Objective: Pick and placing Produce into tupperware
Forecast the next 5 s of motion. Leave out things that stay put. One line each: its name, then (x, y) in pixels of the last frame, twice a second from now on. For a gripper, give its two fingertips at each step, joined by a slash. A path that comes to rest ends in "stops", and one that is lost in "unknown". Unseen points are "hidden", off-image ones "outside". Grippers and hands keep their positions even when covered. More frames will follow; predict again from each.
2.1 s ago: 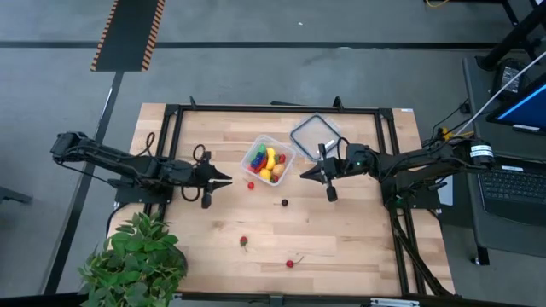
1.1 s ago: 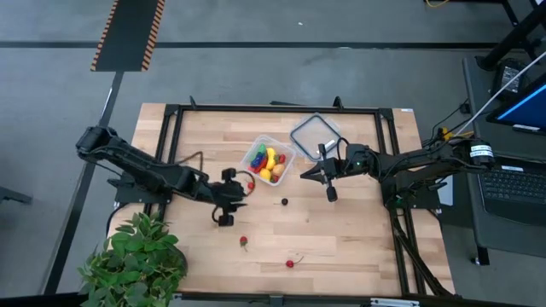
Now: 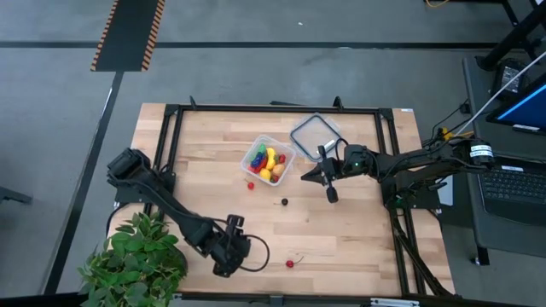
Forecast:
red strawberry: hidden hidden hidden hidden hidden hidden hidden hidden (246, 206) (246, 197) (246, 187)
robot's left gripper: (244, 241)/(241, 252) (245, 235)/(241, 245) (246, 235)/(242, 245) (247, 235)/(243, 245) (245, 237)/(241, 246) (244, 240)/(243, 244) (247, 235)/(246, 238) (247, 215)/(247, 220) (248, 207)/(248, 211) (248, 200)/(247, 205) (249, 191)/(249, 195)

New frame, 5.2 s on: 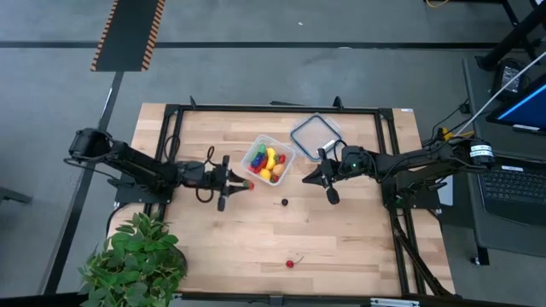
red strawberry: (247, 183) hidden hidden hidden hidden hidden hidden hidden (266, 148) stops
robot's left gripper: (250, 184)/(250, 188) (262, 172)/(262, 176) (271, 157)/(271, 160) (267, 148)/(267, 152) (262, 149)/(262, 152) (264, 144)/(264, 149) (265, 143)/(265, 149) (267, 140)/(267, 148) (268, 155)/(268, 162) (249, 170)/(249, 179) (236, 185)/(236, 194)
robot's right gripper: (302, 182)/(302, 181) (302, 182)/(302, 180) (303, 182)/(303, 181) (303, 183)/(303, 181) (303, 182)/(303, 181) (303, 182)/(303, 181) (303, 182)/(303, 181) (303, 182)/(303, 181) (303, 183)/(303, 181) (302, 192)/(301, 185) (297, 202)/(294, 189)

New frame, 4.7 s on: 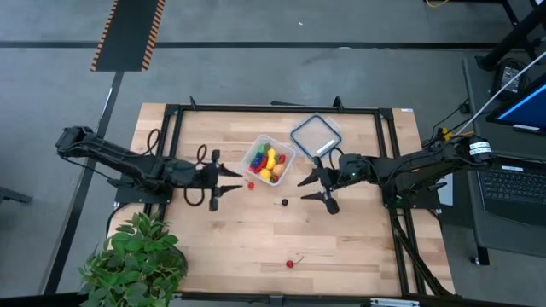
dark cherry: (284, 202) (284, 202) hidden hidden hidden hidden hidden hidden hidden (296, 178) (304, 174)
robot's left gripper: (243, 176)/(243, 185) (231, 184)/(231, 193) (224, 188)/(223, 197) (224, 188)/(223, 197) (224, 188)/(223, 197) (224, 189)/(223, 197) (224, 188)/(223, 197) (225, 186)/(224, 195) (232, 189)/(231, 195) (240, 189)/(240, 194) (242, 188)/(242, 191)
robot's right gripper: (301, 198)/(298, 186) (292, 209)/(288, 195) (286, 214)/(282, 201) (285, 208)/(282, 196) (285, 207)/(282, 195) (285, 207)/(283, 197) (284, 207)/(283, 201) (280, 194)/(279, 188) (283, 182)/(283, 175) (296, 185)/(295, 178) (301, 177)/(301, 171)

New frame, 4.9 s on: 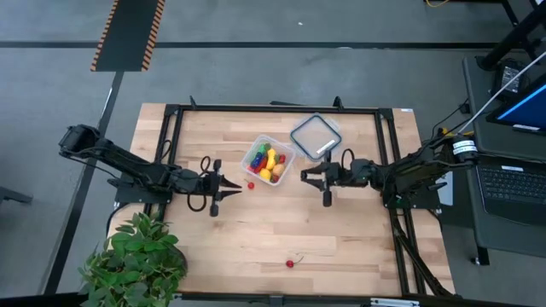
dark cherry: (304, 175) (305, 169) (292, 167) (280, 166) hidden hidden hidden hidden (261, 166) stops
robot's right gripper: (301, 180)/(301, 173) (301, 172)/(302, 166) (288, 175)/(288, 169) (280, 171)/(279, 166) (268, 171)/(266, 166) (262, 172)/(260, 168) (262, 174)/(260, 169) (260, 173)/(258, 168) (264, 160)/(264, 159) (275, 166)/(275, 166) (276, 171)/(276, 171)

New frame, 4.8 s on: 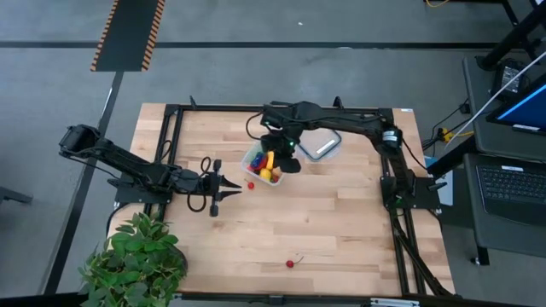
robot's left gripper: (242, 188)/(242, 192) (242, 188)/(242, 193) (243, 189)/(242, 193) (247, 208)/(247, 210) (261, 224)/(260, 228) (260, 227)/(258, 232) (255, 225)/(253, 231) stops
robot's right gripper: (274, 169)/(274, 169) (288, 172)/(287, 171) (306, 175)/(306, 174) (309, 195)/(309, 195) (305, 217)/(304, 216) (302, 234)/(302, 233) (299, 243)/(299, 243) (300, 255)/(298, 246) (301, 267)/(298, 254) stops

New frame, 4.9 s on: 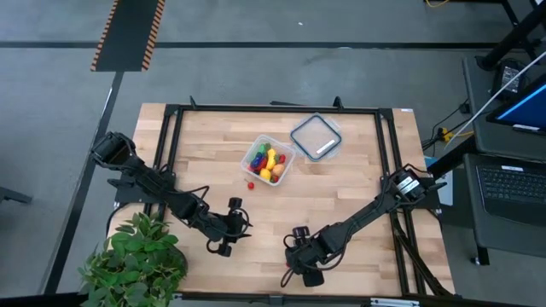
robot's left gripper: (253, 227)/(251, 235) (253, 227)/(251, 235) (253, 227)/(251, 235) (253, 227)/(251, 235) (259, 216)/(259, 224) (257, 209)/(255, 217) (259, 206)/(257, 214) (269, 203)/(267, 211) (273, 197)/(272, 207) (285, 204)/(284, 213) (286, 208)/(284, 217)
robot's right gripper: (299, 266)/(296, 254) (298, 260)/(298, 259) (296, 258)/(296, 257) (291, 238)/(291, 237) (286, 227)/(286, 227) (290, 223)/(290, 223) (289, 216)/(289, 216) stops

